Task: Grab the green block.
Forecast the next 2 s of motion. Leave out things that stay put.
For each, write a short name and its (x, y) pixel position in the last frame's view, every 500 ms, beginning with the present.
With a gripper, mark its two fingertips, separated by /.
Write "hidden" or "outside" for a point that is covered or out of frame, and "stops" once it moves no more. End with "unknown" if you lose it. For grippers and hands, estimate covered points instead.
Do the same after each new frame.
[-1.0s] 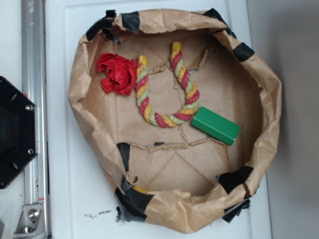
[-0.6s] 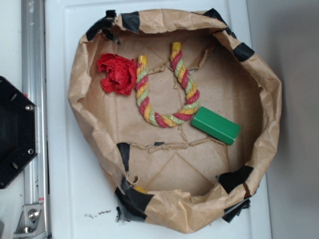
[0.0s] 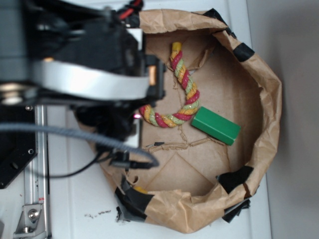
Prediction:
green block: (216, 125) (216, 125) (216, 125) (219, 115) (215, 113)
black robot gripper: (131, 52)/(131, 107) (182, 75)/(170, 117) (218, 91)/(204, 122) (216, 93)/(204, 120) (205, 81)/(195, 113)

